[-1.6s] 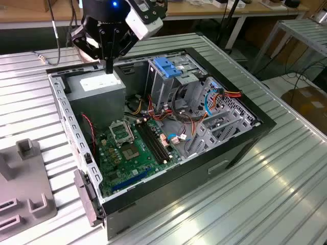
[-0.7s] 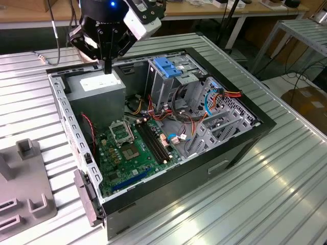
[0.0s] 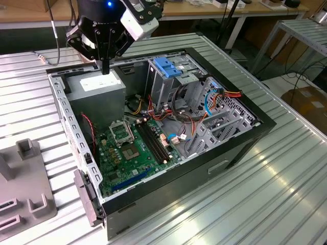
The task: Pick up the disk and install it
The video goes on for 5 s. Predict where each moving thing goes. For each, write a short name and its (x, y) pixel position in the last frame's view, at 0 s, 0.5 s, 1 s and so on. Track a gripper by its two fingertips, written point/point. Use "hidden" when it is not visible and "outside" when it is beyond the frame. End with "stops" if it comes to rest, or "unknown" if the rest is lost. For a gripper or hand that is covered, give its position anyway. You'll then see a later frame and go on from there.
gripper: (106, 74)/(106, 74) (102, 75)/(102, 75) (97, 76)/(97, 76) (93, 77)/(93, 77) (86, 78)/(86, 78) (79, 80)/(79, 80) (71, 81)/(71, 81) (60, 83)/(60, 83) (47, 82)/(47, 82) (34, 84)/(34, 84) (20, 86)/(20, 86)

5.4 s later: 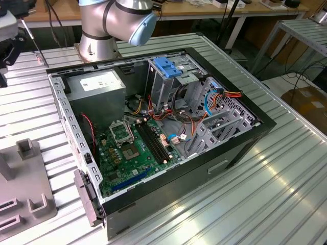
gripper: (6, 88)/(6, 88) outside outside outside outside outside outside stops

